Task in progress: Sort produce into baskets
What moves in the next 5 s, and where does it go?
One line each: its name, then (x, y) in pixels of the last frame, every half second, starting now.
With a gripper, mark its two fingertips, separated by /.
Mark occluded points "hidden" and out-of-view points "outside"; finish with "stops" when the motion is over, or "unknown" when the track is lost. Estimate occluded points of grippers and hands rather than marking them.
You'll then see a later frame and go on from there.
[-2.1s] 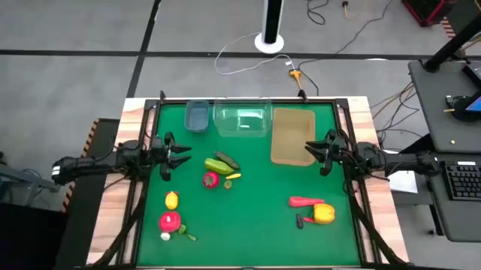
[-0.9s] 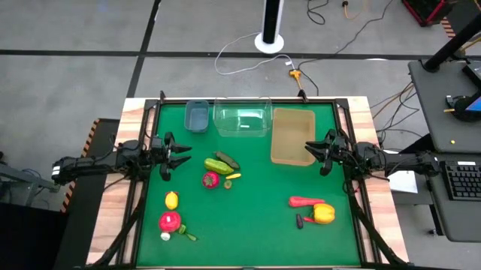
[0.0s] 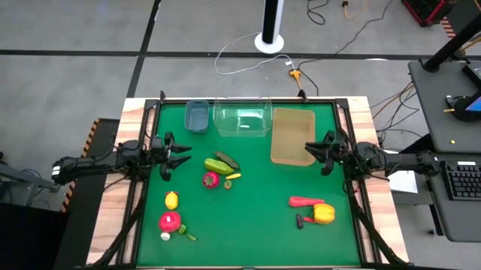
robot's left gripper: (192, 150)/(191, 157) (192, 150)/(191, 157) (191, 148)/(190, 152) (191, 148)/(189, 146) (195, 155)/(195, 158) (206, 172)/(209, 180) (207, 173)/(218, 182) (206, 175)/(217, 185) (206, 176)/(218, 185) (206, 176)/(218, 186) (204, 177)/(212, 187)
robot's right gripper: (305, 148)/(305, 145) (310, 133)/(310, 133) (316, 116)/(317, 115) (311, 113)/(312, 112) (309, 114)/(310, 114) (307, 117)/(308, 116) (307, 117)/(308, 116) (312, 112)/(314, 111) stops

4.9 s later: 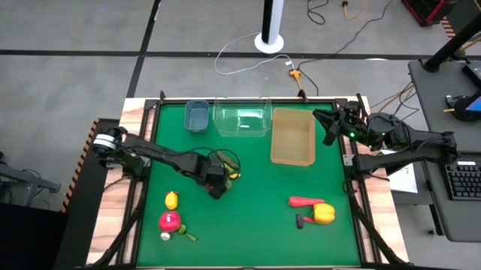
red tomato with green stem: (210, 180) hidden hidden (233, 103) (236, 108) (236, 113) (234, 117) stops
robot's left gripper: (205, 178)/(214, 187) (208, 158)/(215, 171) (228, 115)/(236, 126) (227, 108)/(237, 114) (235, 102)/(244, 110) (233, 110)/(241, 118) (231, 113)/(239, 121) (231, 112)/(239, 121) (229, 111)/(239, 122) (235, 97)/(244, 111) (227, 121)/(232, 139)
robot's right gripper: (310, 113)/(311, 111) (310, 113)/(311, 112) (310, 114)/(311, 112) (310, 115)/(312, 114) (311, 115)/(313, 113) (313, 113)/(314, 112) (313, 113)/(314, 112) (312, 114)/(314, 112) (312, 114)/(314, 112) (303, 122)/(305, 121) (293, 157)/(293, 155)

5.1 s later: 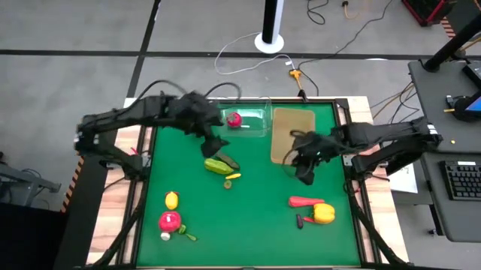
red-orange carrot: (305, 202) (305, 202) (305, 202) (304, 202) (304, 202) (292, 192) (271, 158) (269, 130) (290, 128) (293, 137) (287, 137)
robot's left gripper: (223, 126)/(228, 143) (215, 133)/(220, 147) (215, 134)/(220, 147) (213, 129)/(220, 142) (213, 129)/(220, 142) (214, 129)/(221, 142) (215, 127)/(223, 140) (211, 123)/(218, 136) (185, 134)/(197, 145) (195, 150)/(203, 164) (208, 156)/(209, 173)
robot's right gripper: (292, 164)/(293, 161) (301, 185)/(303, 178) (300, 194)/(300, 186) (299, 206)/(299, 198) (296, 208)/(296, 202) (288, 202)/(288, 197) (262, 157)/(264, 152) (255, 115)/(258, 111) (285, 123)/(289, 120) (287, 132)/(293, 129) (285, 132)/(294, 128)

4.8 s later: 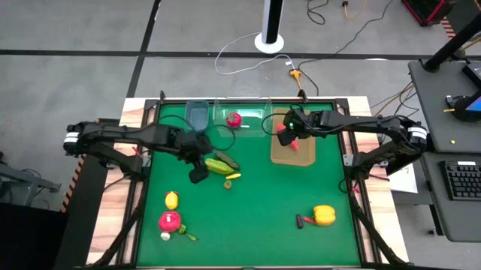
light green gourd: (219, 167) (219, 167) (219, 167) (219, 167) (218, 145) (221, 119) (233, 117) (241, 116) (251, 119) (271, 128) (291, 137)
robot's left gripper: (205, 154)/(209, 171) (213, 159)/(212, 175) (214, 161)/(214, 176) (211, 165)/(211, 174) (209, 159)/(210, 167) (221, 118)/(224, 126) (235, 120)/(239, 128) (240, 119)/(245, 128) (230, 131)/(236, 143) (209, 149)/(216, 161) (218, 169)/(223, 182)
robot's right gripper: (286, 131)/(294, 128) (285, 132)/(293, 128) (285, 133)/(293, 129) (284, 134)/(293, 130) (284, 133)/(292, 129) (264, 116)/(265, 106) (242, 116)/(245, 103) (236, 114)/(238, 105) (249, 115)/(252, 109) (289, 126)/(297, 121) (283, 128)/(292, 123)

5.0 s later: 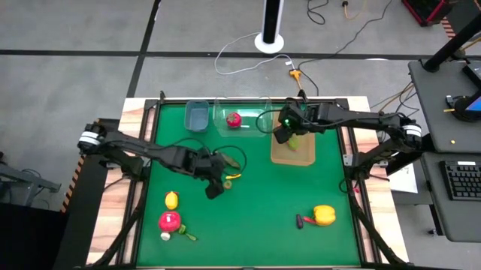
light green gourd: (291, 137) (286, 142) (283, 146) stops
small strawberry: (228, 184) hidden hidden hidden hidden hidden hidden (251, 123) (255, 115) stops
robot's left gripper: (218, 169)/(223, 182) (223, 174)/(226, 187) (227, 179)/(229, 192) (228, 181)/(230, 189) (229, 184)/(230, 187) (229, 134)/(231, 137) (238, 105)/(240, 108) (230, 112)/(235, 120) (225, 161)/(226, 171) (228, 171)/(231, 181) (230, 177)/(232, 185)
robot's right gripper: (283, 128)/(292, 123) (282, 130)/(293, 124) (281, 132)/(292, 126) (281, 134)/(291, 128) (281, 134)/(291, 128) (280, 133)/(290, 127) (279, 133)/(290, 127) (278, 135)/(289, 128) (278, 135)/(288, 128) (277, 137)/(288, 131) (277, 140)/(287, 134)

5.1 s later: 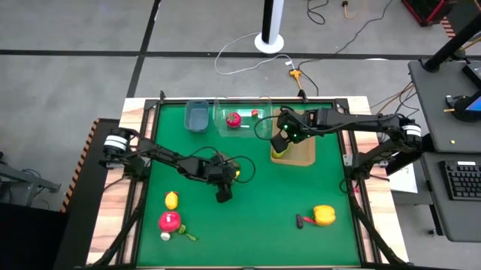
small yellow corn: (233, 176) (235, 177) (235, 153) (233, 131) (239, 133) (249, 135) (284, 144) (298, 150) (305, 154) stops
robot's left gripper: (230, 178)/(232, 184) (231, 181)/(232, 181) (230, 152)/(230, 152) (234, 137)/(234, 137) (239, 139)/(239, 139) (236, 144)/(238, 148) (223, 154)/(226, 160) (225, 163)/(227, 169) (226, 163)/(226, 172) (229, 155)/(226, 165) (229, 156)/(226, 166)
robot's right gripper: (277, 141)/(287, 134) (277, 142)/(287, 135) (254, 140)/(260, 130) (241, 133)/(242, 121) (241, 129)/(241, 124) (245, 129)/(245, 128) (290, 134)/(292, 133) (286, 136)/(294, 133) (282, 136)/(292, 132) stops

